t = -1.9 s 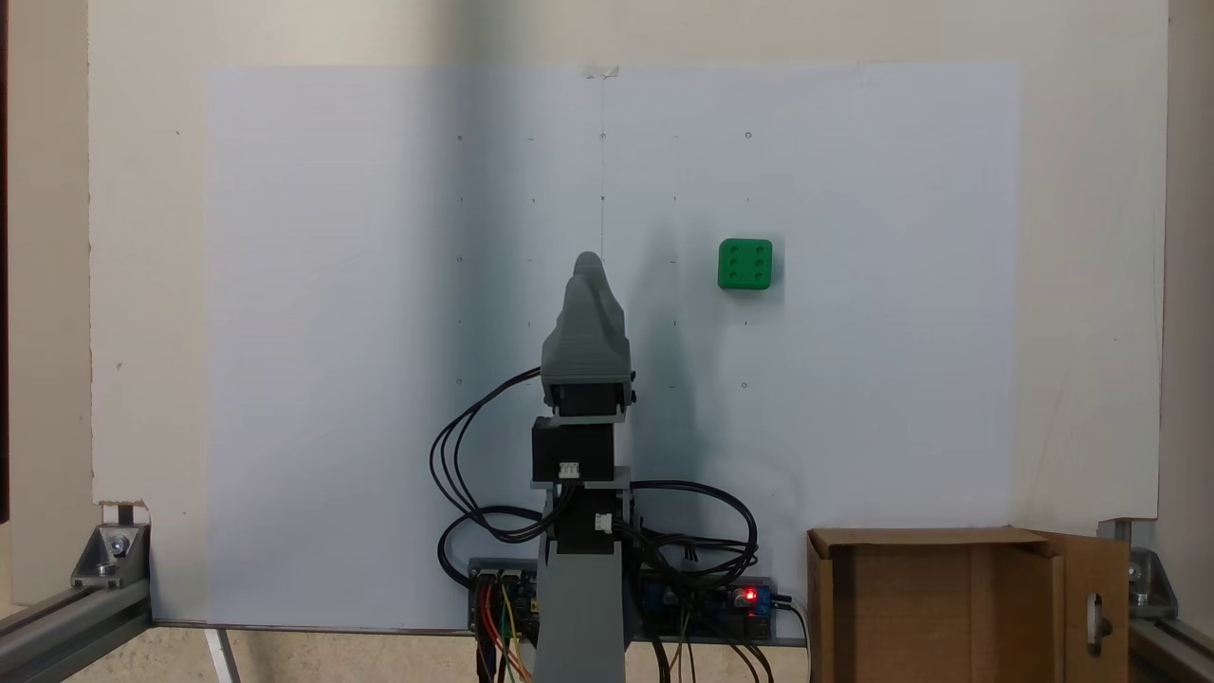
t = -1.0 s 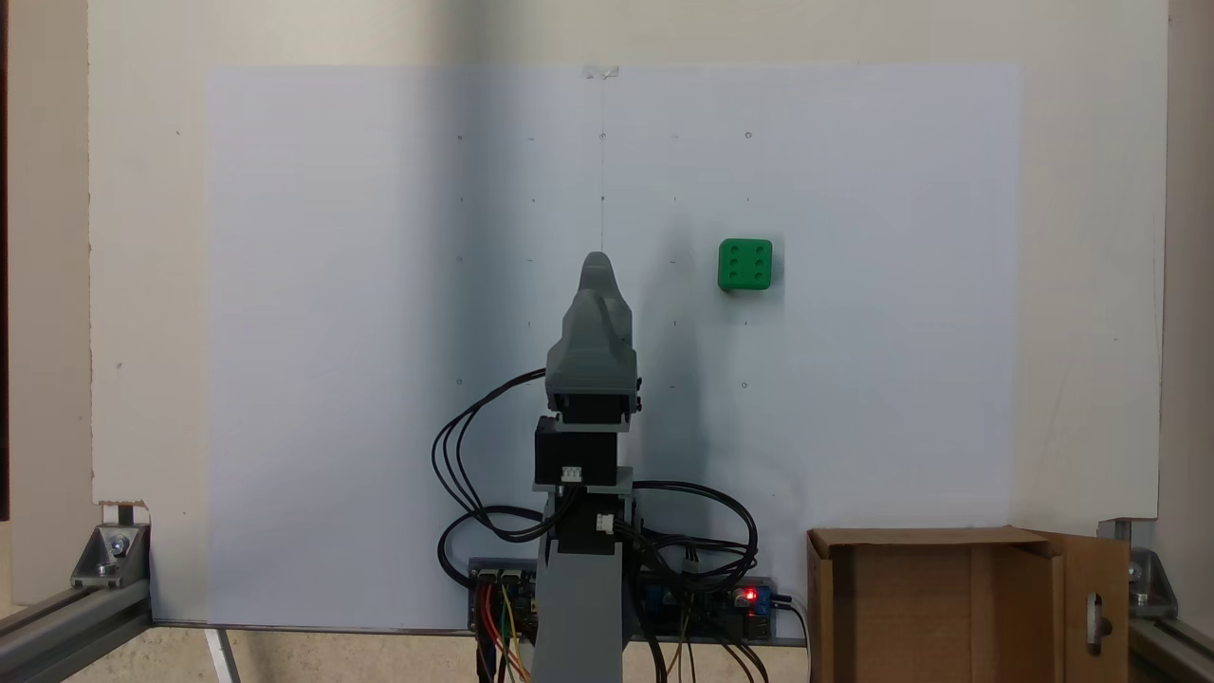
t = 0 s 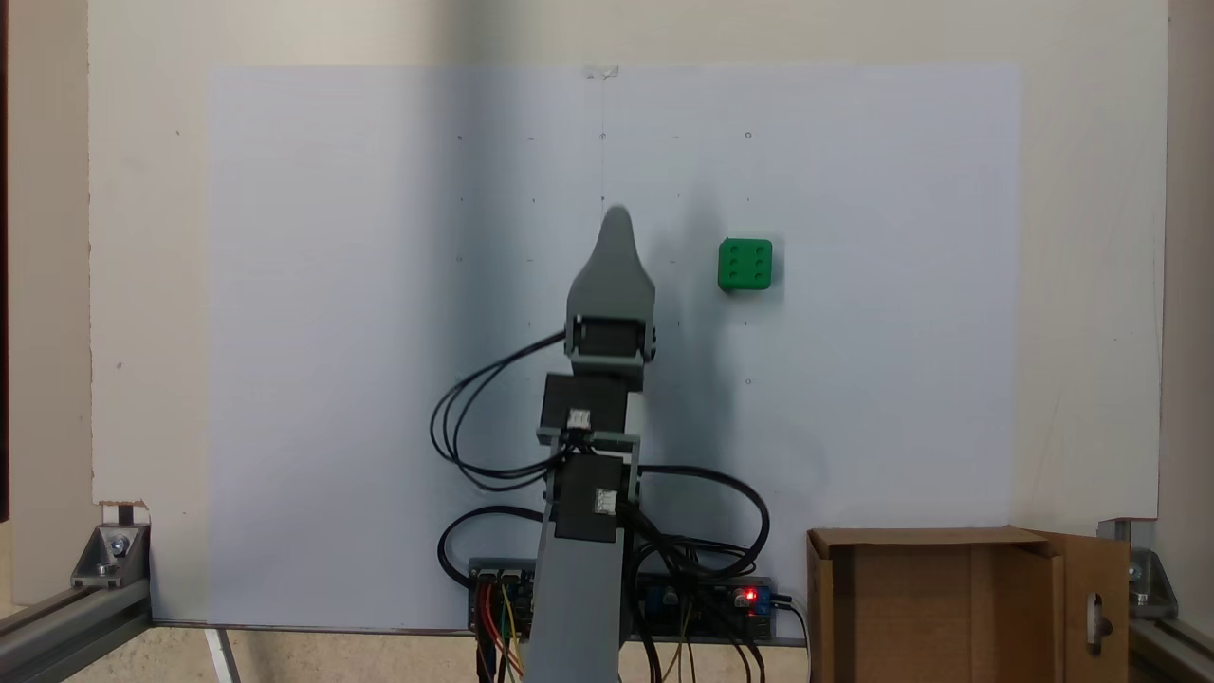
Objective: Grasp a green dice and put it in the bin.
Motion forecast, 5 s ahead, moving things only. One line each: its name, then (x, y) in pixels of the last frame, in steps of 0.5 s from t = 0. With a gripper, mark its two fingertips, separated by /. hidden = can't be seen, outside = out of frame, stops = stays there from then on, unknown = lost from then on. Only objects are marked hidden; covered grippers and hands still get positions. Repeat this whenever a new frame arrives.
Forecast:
gripper: (617, 197)/(617, 236) (606, 172)/(606, 232) (641, 300)/(624, 379) (677, 318)/(659, 406) (698, 271)/(697, 358) (745, 238)/(736, 322) (745, 232)/(737, 317) (732, 214)/(729, 297) (741, 198)/(738, 277) (747, 191)/(743, 268) (744, 203)/(740, 277)

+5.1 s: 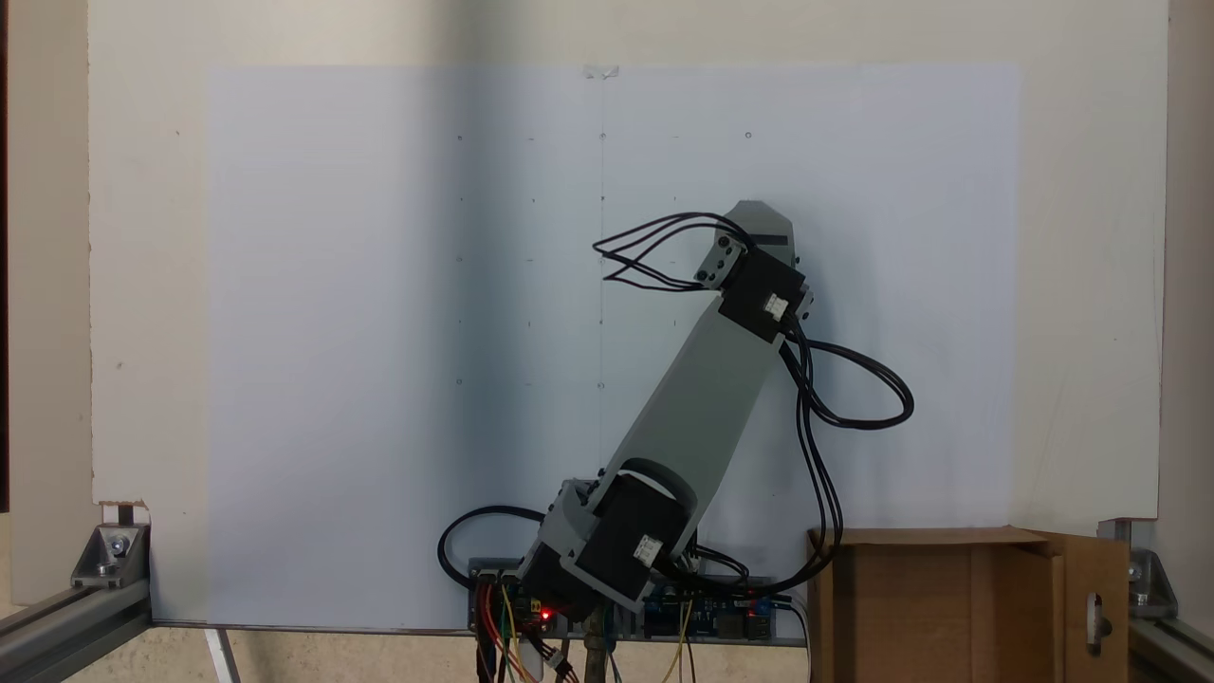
green dice: hidden hidden hidden hidden hidden hidden (962, 612) (952, 591) stops
gripper: (748, 205)/(744, 276) (752, 234)/(748, 279) (748, 250)/(745, 285) (766, 244)/(760, 287) (949, 362)/(918, 396) (1059, 606)/(1010, 612) (1036, 635)/(987, 637) outside/(1042, 676) (1097, 327)/(998, 356) (621, 38)/(619, 127) (545, 51)/(558, 139)

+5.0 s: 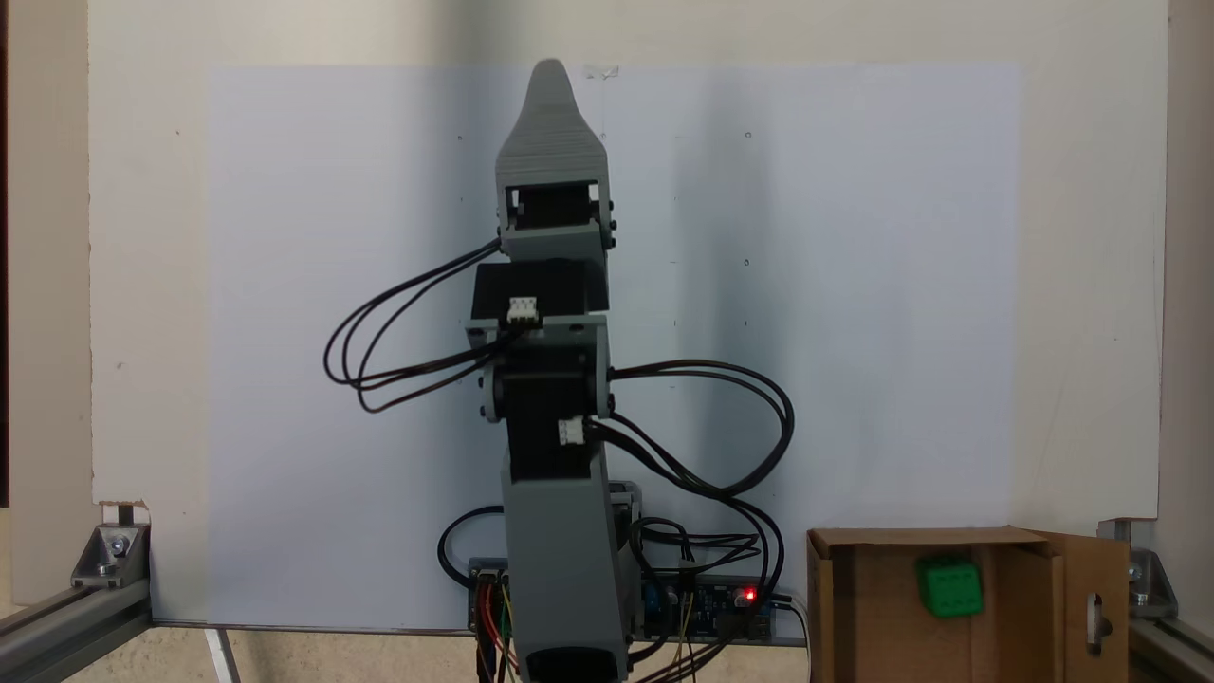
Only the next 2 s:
gripper: (545, 51)/(558, 139) (584, 154)/(589, 222) (589, 168)/(595, 214) (587, 212)/(593, 243) (589, 258)/(595, 280)

